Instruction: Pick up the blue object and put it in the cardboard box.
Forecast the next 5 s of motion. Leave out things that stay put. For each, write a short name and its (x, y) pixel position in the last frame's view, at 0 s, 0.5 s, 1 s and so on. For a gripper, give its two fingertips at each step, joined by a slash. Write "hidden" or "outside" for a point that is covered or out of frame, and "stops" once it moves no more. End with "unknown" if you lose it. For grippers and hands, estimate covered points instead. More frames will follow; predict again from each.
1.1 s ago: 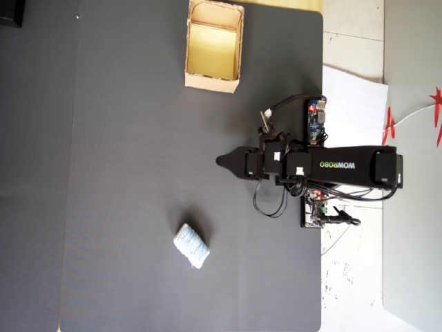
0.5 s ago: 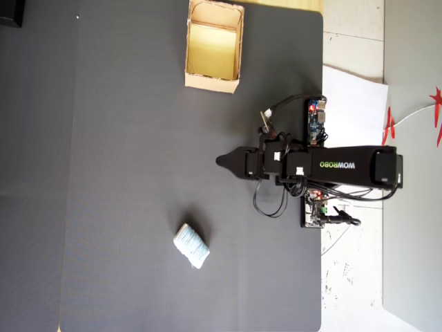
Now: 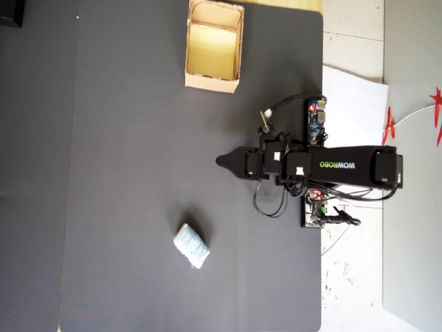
black robot gripper: (217, 160)/(220, 162) (217, 160)/(220, 162) (217, 160)/(220, 162) (219, 173)/(221, 174) (222, 194)/(224, 193) (225, 215)/(227, 213) (213, 234)/(219, 229) (198, 252)/(208, 243) (184, 257)/(203, 242) (181, 257)/(200, 242) (181, 256)/(199, 242)

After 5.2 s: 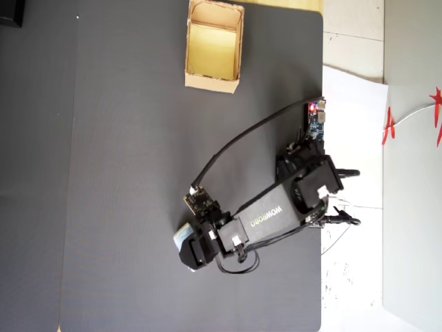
light blue yarn spool: (191, 246) (194, 215) (205, 166) (214, 113) (220, 74) (220, 46) (229, 32) stops
black robot gripper: (181, 255)/(198, 242) (184, 219)/(202, 215) (196, 164)/(210, 170) (208, 103)/(218, 124) (217, 60)/(223, 86) (215, 33)/(217, 63) (215, 31)/(215, 64) (206, 67)/(207, 94) (205, 148)/(208, 151) (214, 158)/(217, 159) (216, 159)/(219, 160)

